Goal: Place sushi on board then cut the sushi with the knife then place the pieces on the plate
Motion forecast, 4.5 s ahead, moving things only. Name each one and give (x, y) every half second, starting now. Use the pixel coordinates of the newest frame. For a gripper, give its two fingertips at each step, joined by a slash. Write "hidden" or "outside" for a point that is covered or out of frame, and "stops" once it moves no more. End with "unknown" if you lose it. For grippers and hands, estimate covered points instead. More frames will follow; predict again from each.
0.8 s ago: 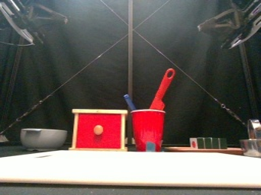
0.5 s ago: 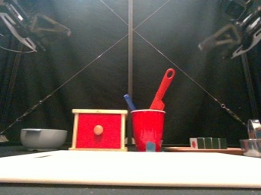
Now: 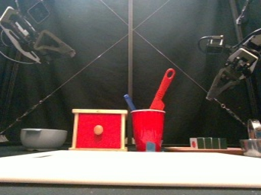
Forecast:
green toy sushi roll: (208, 143) (208, 143) (208, 143) (208, 143) (209, 140) (213, 122) (221, 107) (225, 96) (222, 94) (221, 97)
right gripper: (208, 99)/(213, 98) (210, 114)/(205, 112) (212, 127)/(204, 125) (214, 138)/(206, 136) (215, 144)/(209, 142) (215, 124)/(212, 121) (222, 108)/(219, 106) (225, 96)/(223, 96) (220, 94)/(219, 94) (217, 96)/(217, 98)

